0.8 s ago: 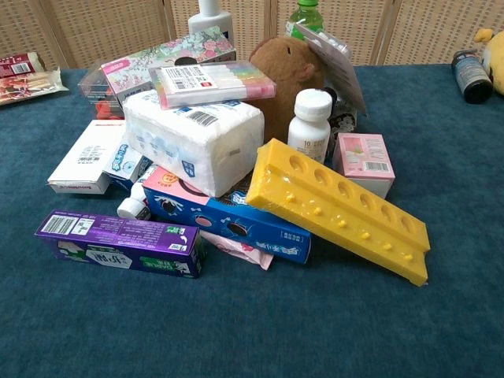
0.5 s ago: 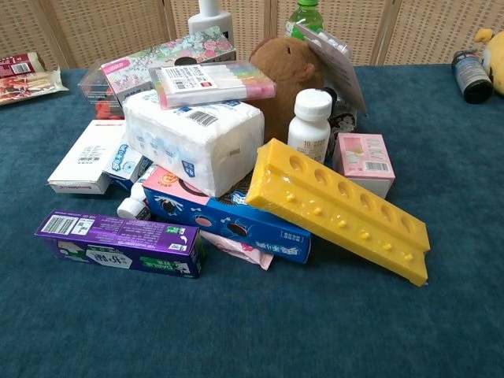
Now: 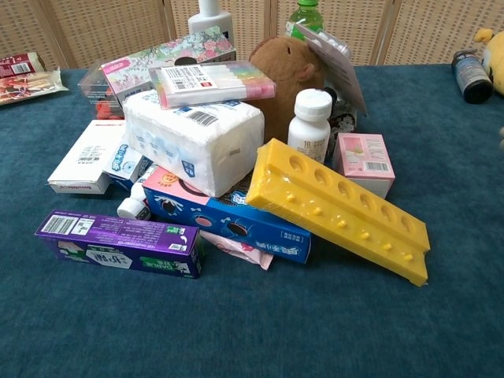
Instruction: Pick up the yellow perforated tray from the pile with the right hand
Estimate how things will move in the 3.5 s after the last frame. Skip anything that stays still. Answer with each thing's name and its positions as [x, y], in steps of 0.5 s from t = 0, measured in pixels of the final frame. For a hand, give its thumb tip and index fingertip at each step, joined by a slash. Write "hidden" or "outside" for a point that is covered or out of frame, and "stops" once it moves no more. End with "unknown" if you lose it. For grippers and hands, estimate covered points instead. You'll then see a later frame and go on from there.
yellow perforated tray: [340, 211] [340, 211] [340, 211] [340, 211] [340, 211] [373, 186] [408, 146] [441, 68]
right robot hand: outside [428, 265]/[391, 145] [393, 257]/[368, 147] [365, 259]/[347, 153] [348, 268]/[337, 169] [369, 238]/[361, 148] [391, 198]/[388, 110] [414, 132]/[421, 28]

